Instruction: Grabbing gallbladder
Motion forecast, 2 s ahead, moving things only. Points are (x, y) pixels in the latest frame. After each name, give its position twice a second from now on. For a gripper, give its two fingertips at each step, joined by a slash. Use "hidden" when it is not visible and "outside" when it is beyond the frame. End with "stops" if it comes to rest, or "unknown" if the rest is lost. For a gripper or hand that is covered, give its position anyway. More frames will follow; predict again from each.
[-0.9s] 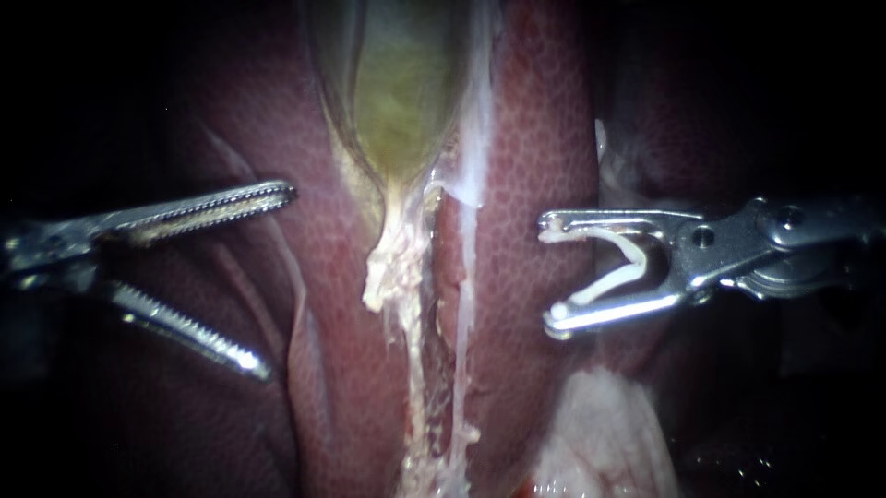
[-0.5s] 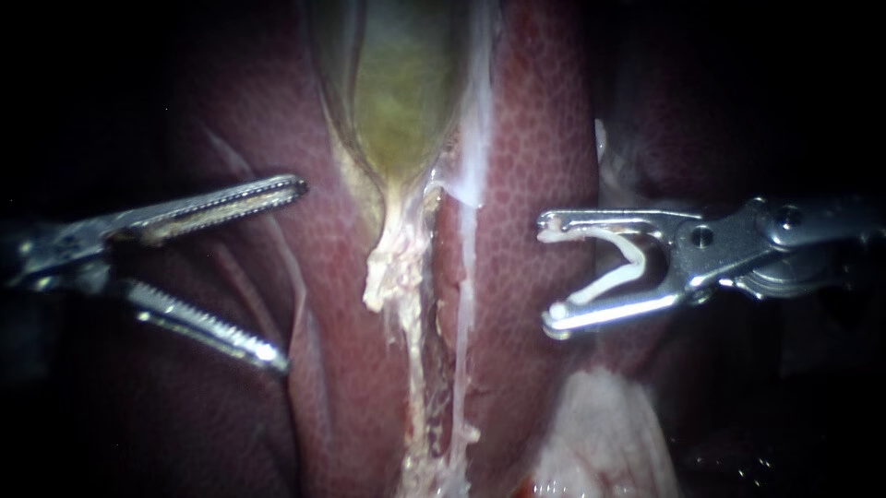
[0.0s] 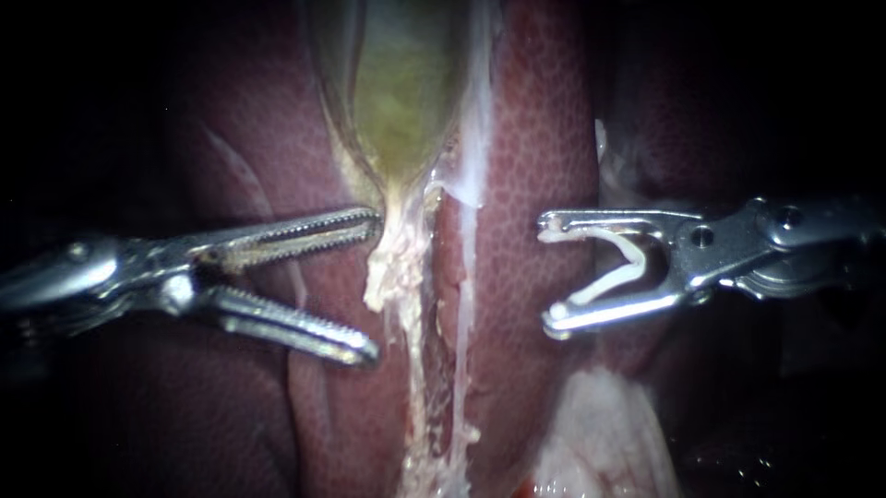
left gripper: (378, 220)/(375, 353) (401, 230)/(410, 310) (400, 247)/(404, 267) (364, 244)/(366, 252) (327, 238)/(330, 246)

